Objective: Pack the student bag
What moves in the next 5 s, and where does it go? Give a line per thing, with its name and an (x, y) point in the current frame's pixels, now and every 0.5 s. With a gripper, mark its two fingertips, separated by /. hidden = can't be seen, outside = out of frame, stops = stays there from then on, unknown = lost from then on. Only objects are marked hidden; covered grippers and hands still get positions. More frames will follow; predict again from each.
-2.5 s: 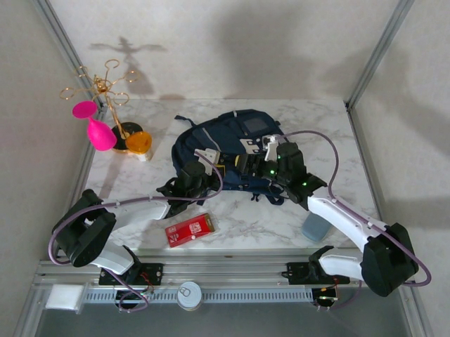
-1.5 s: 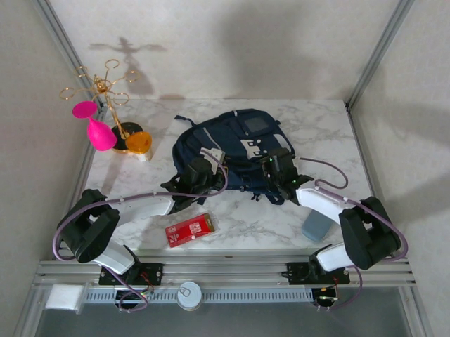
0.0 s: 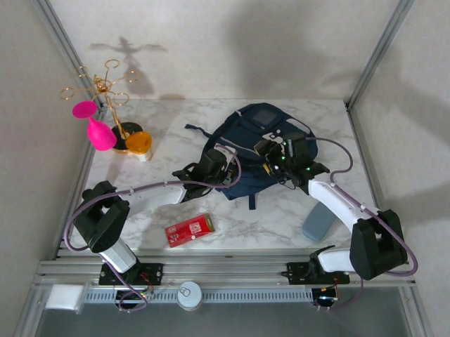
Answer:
navy blue backpack: (257, 148) (250, 149) (244, 150) (237, 151) (245, 150) (248, 150) (247, 152) (243, 156) stops
light blue glasses case: (321, 220) (321, 220) (321, 220) (321, 220) (321, 220) (321, 220) (321, 220) (321, 220) (321, 220) (317, 220) (301, 216)
robot's left gripper: (231, 169)/(231, 169) (233, 169)/(233, 169) (232, 167)/(232, 167) (220, 180)/(220, 180) (224, 176)/(224, 176) (224, 176)/(224, 176) (211, 172)/(211, 172) (206, 174)/(207, 174) (224, 181)/(232, 181) (265, 197)/(274, 198) (271, 203)/(281, 204)
robot's right gripper: (257, 149)/(264, 163) (253, 153)/(259, 167) (248, 147)/(250, 149) (257, 146)/(259, 147) (241, 153)/(254, 164) (241, 157)/(242, 158) (252, 145)/(253, 146) (249, 155)/(253, 158) (293, 164)/(309, 180) (330, 195)/(340, 218) (305, 193)/(312, 216)

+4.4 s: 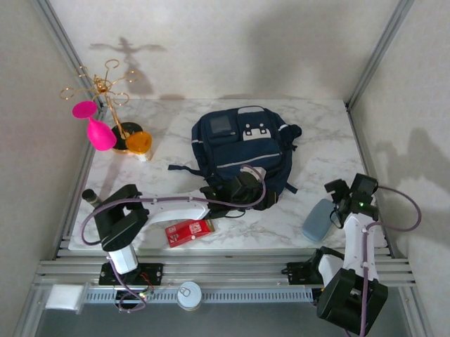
light blue glasses case: (321, 220) (302, 216) (293, 213) (291, 210) (291, 206) (290, 203) (293, 193) (297, 181) (296, 181) (292, 175) (287, 168)
robot's left gripper: (265, 195)/(273, 196) (269, 199)/(279, 200) (280, 211)/(286, 212) (280, 209)/(283, 209) (278, 206)/(281, 207) (277, 206)/(281, 207) (267, 177)/(276, 180) (244, 172)/(257, 184) (246, 165)/(258, 176) (255, 172)/(255, 172) (260, 149)/(260, 149)
robot's right gripper: (332, 189)/(342, 212) (311, 195)/(318, 218) (300, 196)/(311, 218) (292, 203)/(301, 217) (293, 202)/(298, 209) (295, 203)/(297, 206) (303, 193)/(304, 194) (308, 184)/(308, 185) (308, 183)/(309, 184) (307, 178)/(308, 179) (297, 170)/(298, 171)

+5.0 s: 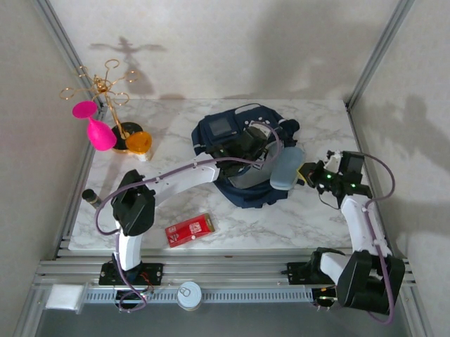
navy blue backpack: (245, 154) (245, 157) (236, 155) (236, 155) (241, 151) (244, 148) stops
robot's left gripper: (260, 150)/(260, 150) (252, 141)/(253, 141) (241, 130)/(242, 130) (246, 130)/(246, 130) (257, 133)/(257, 133) (265, 145)/(277, 143) (210, 161)/(221, 153) (221, 166)/(228, 157) (231, 162)/(233, 159) (232, 159)/(232, 159) (232, 157)/(232, 156)
robot's right gripper: (298, 170)/(298, 171) (252, 147)/(255, 150) (245, 148)/(250, 154) (232, 150)/(233, 150) (277, 146)/(278, 147) (298, 153)/(303, 157) (246, 178)/(257, 180) (242, 177)/(255, 179) (246, 177)/(258, 180) (245, 182)/(255, 185) (251, 174)/(256, 176)

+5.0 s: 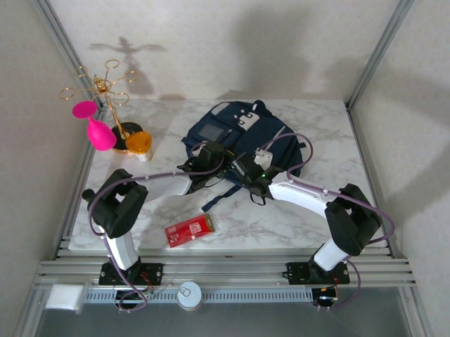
navy blue backpack: (243, 145) (243, 145) (243, 145) (240, 147) (237, 149) (236, 149) (231, 147) (221, 144) stops
robot's left gripper: (232, 157)/(232, 156) (231, 157)/(231, 157) (231, 157)/(231, 156) (226, 154)/(226, 154) (201, 144)/(204, 141) (216, 174)/(220, 168) (211, 165)/(211, 165) (190, 154)/(191, 152) (196, 171)/(201, 163) (204, 167)/(206, 165) (205, 166)/(205, 166)
robot's right gripper: (251, 174)/(256, 176) (250, 178)/(257, 180) (255, 177)/(256, 178) (266, 178)/(267, 178) (230, 189)/(230, 189) (228, 188)/(229, 188) (237, 189)/(237, 188) (238, 186)/(238, 186) (234, 174)/(242, 172) (234, 172)/(246, 169) (227, 180)/(238, 176)

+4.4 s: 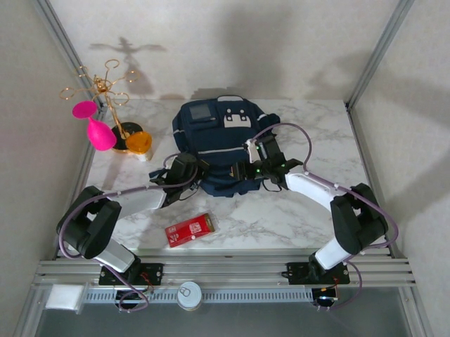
navy blue backpack: (224, 144) (224, 143) (224, 143) (224, 143) (220, 145) (221, 145) (219, 145) (217, 147) stops
robot's left gripper: (203, 170)/(205, 166) (205, 166)/(205, 166) (205, 166)/(205, 166) (203, 165)/(203, 165) (186, 159)/(187, 159) (196, 175)/(202, 166) (214, 173)/(216, 169) (207, 165)/(207, 165) (197, 166)/(197, 166) (193, 167)/(193, 167) (185, 168)/(189, 164)
robot's right gripper: (234, 171)/(246, 168) (229, 178)/(241, 174) (229, 179)/(234, 177) (234, 179)/(234, 178) (234, 179)/(235, 179) (224, 181)/(224, 181) (223, 180)/(224, 180) (234, 176)/(235, 176) (251, 159)/(252, 159) (254, 156)/(254, 156) (255, 152)/(261, 153)

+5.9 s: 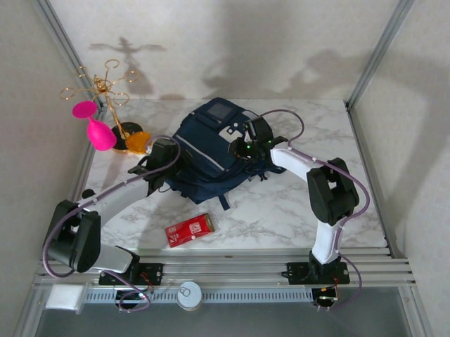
navy blue backpack: (217, 150) (236, 150) (242, 153) (247, 156) (246, 156) (245, 156) (245, 156) (246, 155) (246, 155) (248, 151) (250, 147)
robot's left gripper: (180, 163)/(187, 156) (197, 149)/(204, 143) (198, 144)/(210, 136) (224, 177)/(236, 173) (228, 173)/(242, 166) (211, 177)/(225, 169) (216, 166)/(230, 163) (220, 168)/(227, 168) (223, 166)/(224, 166) (216, 172)/(216, 172) (224, 164)/(231, 165)
robot's right gripper: (231, 151)/(237, 153) (247, 153)/(247, 154) (255, 156)/(255, 156) (251, 154)/(251, 154) (250, 154)/(250, 154) (250, 153)/(251, 153) (251, 152)/(252, 152) (252, 152)/(252, 152) (254, 151)/(254, 152) (258, 142)/(258, 142) (261, 140)/(262, 140)

